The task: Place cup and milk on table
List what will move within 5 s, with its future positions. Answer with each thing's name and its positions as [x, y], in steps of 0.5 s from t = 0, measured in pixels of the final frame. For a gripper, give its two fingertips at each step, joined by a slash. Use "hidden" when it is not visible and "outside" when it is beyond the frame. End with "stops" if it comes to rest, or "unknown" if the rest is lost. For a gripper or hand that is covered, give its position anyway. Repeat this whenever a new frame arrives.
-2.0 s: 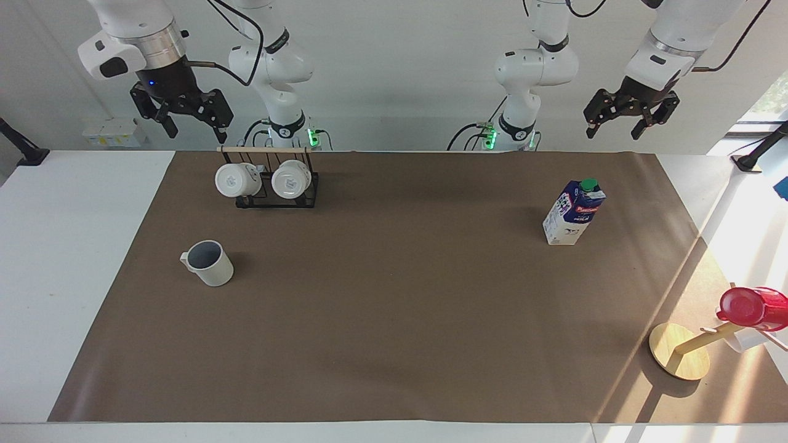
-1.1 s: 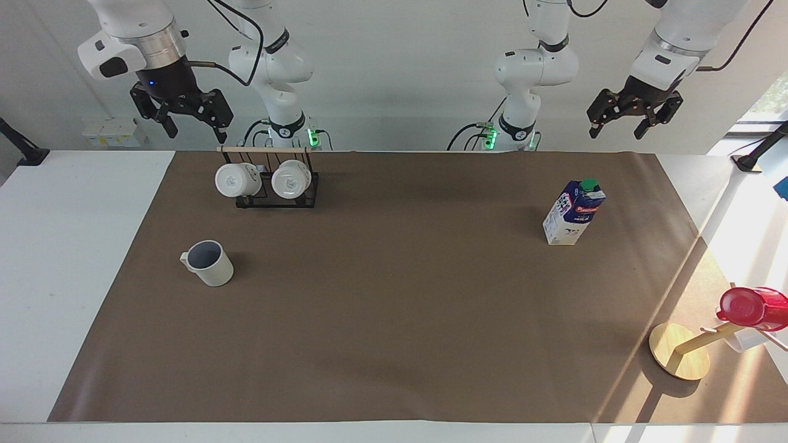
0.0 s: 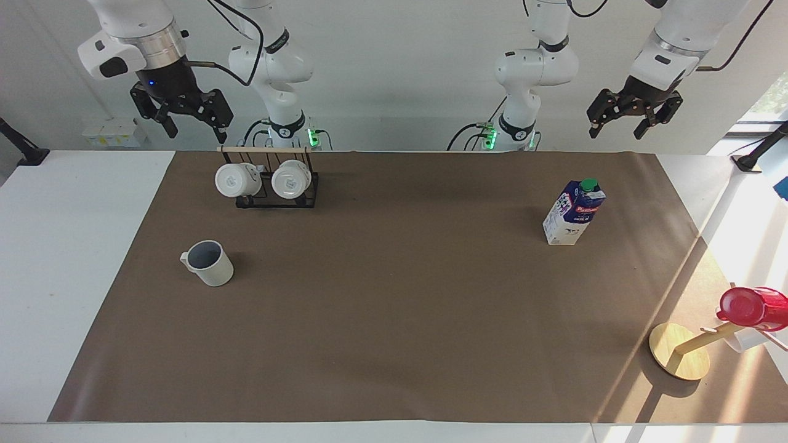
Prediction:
robot's left gripper: [595, 135]/[636, 136] [595, 135]/[636, 136] [595, 135]/[636, 136] [595, 135]/[636, 136] [595, 135]/[636, 136] [595, 135]/[636, 136] [593, 135]/[635, 136] [593, 135]/[634, 135] [586, 134]/[626, 134] [576, 164]/[614, 165] [568, 182]/[604, 184]
robot's right gripper: [175, 134]/[221, 140] [175, 134]/[221, 140] [175, 134]/[221, 140] [175, 134]/[221, 140] [175, 134]/[221, 140] [175, 134]/[221, 140] [173, 134]/[218, 140] [171, 163]/[215, 169] [196, 214]/[236, 219] [210, 242]/[247, 246] [209, 253]/[243, 255]

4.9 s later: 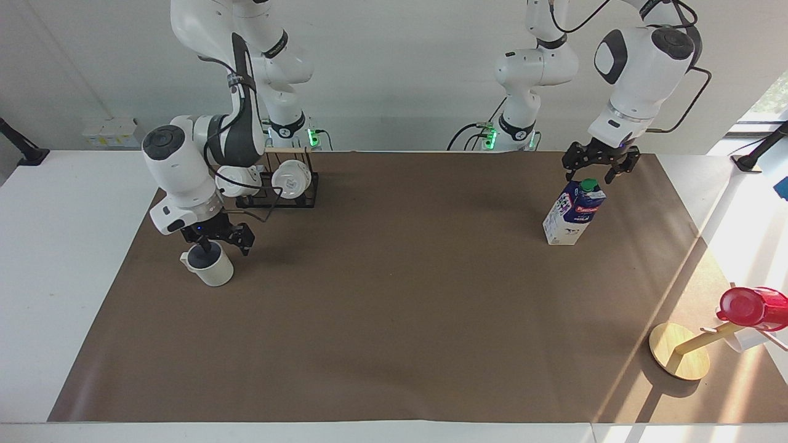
white mug with dark interior: [208, 263] [209, 263] [249, 259] [314, 248] [369, 237] [397, 234] stops
blue and white milk carton: [573, 213] [573, 213] [574, 216] [580, 220] [564, 217] [544, 211] [528, 205] [490, 196] [465, 206] [458, 212] [455, 215]
robot's left gripper: [570, 180]/[606, 182] [563, 191]/[598, 192] [571, 196]/[591, 197] [587, 204]/[603, 205] [558, 194]/[574, 193] [545, 190]/[561, 189] [531, 186]/[546, 184] [486, 174]/[502, 173] [459, 188]/[474, 187] [457, 194]/[472, 194] [453, 199]/[467, 199]
robot's right gripper: [209, 250]/[245, 253] [218, 257]/[234, 257] [247, 253]/[248, 253] [333, 240]/[334, 240] [398, 226]/[400, 227] [411, 230]/[414, 230] [399, 228]/[430, 230] [342, 207]/[380, 213] [258, 189]/[297, 196] [208, 171]/[250, 177] [191, 148]/[236, 154]

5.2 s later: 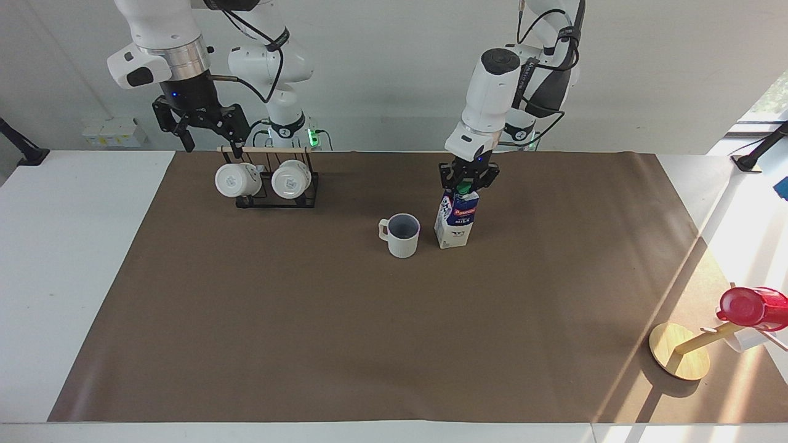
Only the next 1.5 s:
robot's left gripper: [451, 199]/[469, 199] [450, 183]/[485, 180] [509, 145]/[549, 144] [570, 133]/[612, 135]

